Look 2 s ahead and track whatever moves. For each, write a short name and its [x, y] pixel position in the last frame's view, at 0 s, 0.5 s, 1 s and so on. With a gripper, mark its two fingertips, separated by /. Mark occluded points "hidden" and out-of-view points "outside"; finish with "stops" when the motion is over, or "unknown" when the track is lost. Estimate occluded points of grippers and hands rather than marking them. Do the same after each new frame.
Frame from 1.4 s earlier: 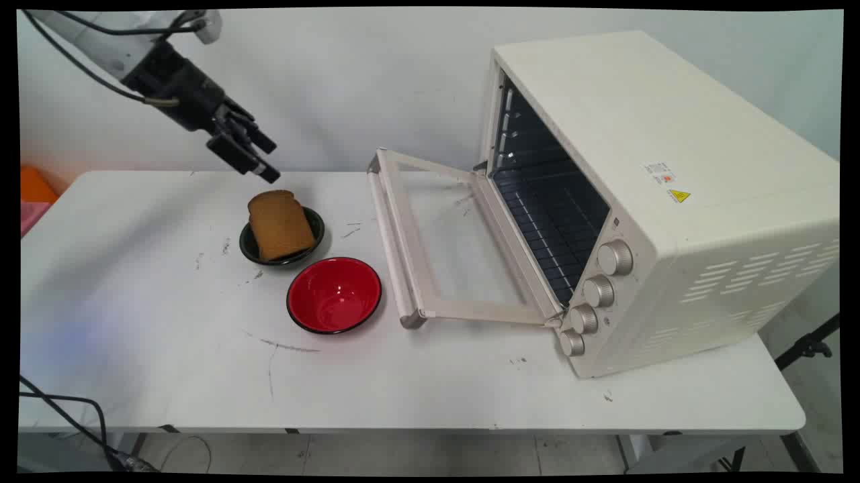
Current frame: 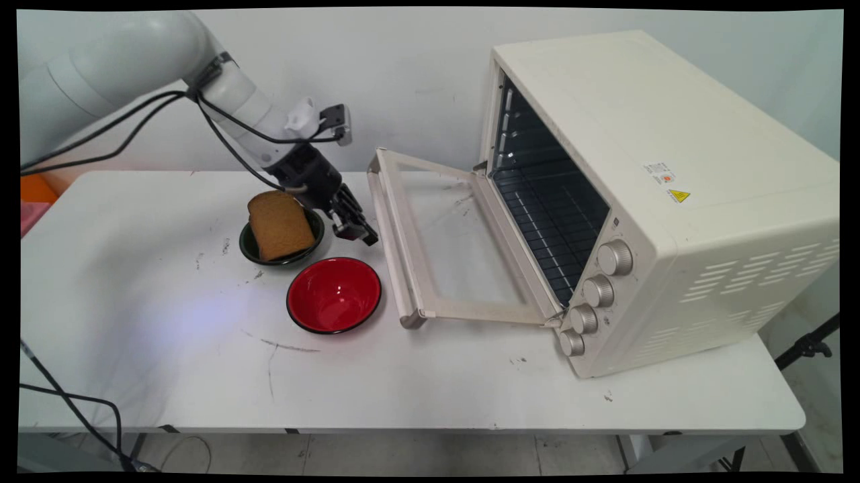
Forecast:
toaster oven glass door: [457, 243] [460, 234] [473, 217] [501, 206] [517, 199]
robot gripper: [372, 243]/[370, 233] [392, 232]/[389, 224] [404, 184]/[404, 177] [385, 139]/[388, 130] [374, 111]/[378, 102]

